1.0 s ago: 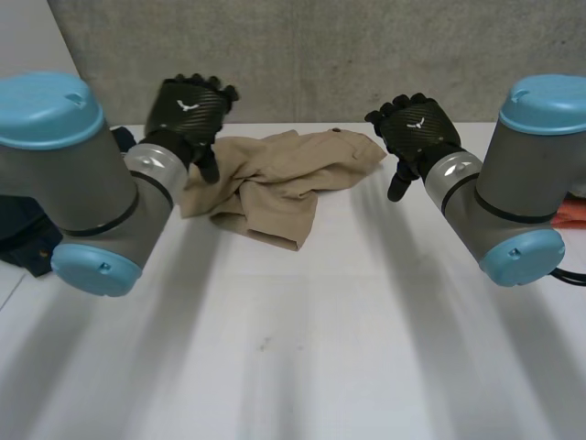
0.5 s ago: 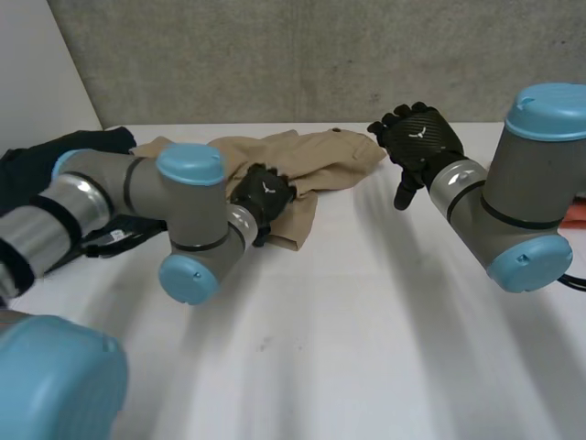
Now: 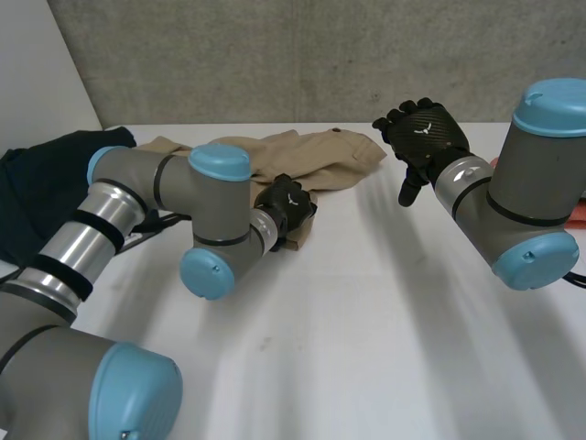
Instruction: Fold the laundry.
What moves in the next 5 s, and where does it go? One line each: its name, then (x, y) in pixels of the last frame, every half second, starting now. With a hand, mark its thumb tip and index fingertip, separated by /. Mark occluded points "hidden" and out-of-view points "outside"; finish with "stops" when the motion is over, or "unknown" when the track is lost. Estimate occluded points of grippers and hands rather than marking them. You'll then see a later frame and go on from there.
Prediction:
khaki shorts: (269, 177) (266, 172) (258, 180) (295, 202) (344, 228) (337, 152) (320, 180) (305, 198) (302, 198) (305, 214) (303, 259)
left robot hand: (279, 246)/(313, 210) (298, 224)/(316, 205) (257, 163)/(275, 138) (222, 165)/(241, 140) (189, 183)/(209, 159) (189, 73)/(198, 44) (180, 186)/(197, 141) (181, 262)/(205, 202) (207, 280)/(225, 211) (203, 266)/(211, 213) (168, 248)/(184, 217)
right robot hand: (405, 203)/(375, 126) (410, 202)/(378, 124) (398, 235)/(367, 163) (434, 209)/(409, 153) (483, 168)/(463, 132) (452, 60)/(441, 33) (411, 172)/(398, 144) (377, 219)/(365, 190) (352, 165)/(344, 134) (370, 175)/(358, 145) (425, 252)/(404, 227)

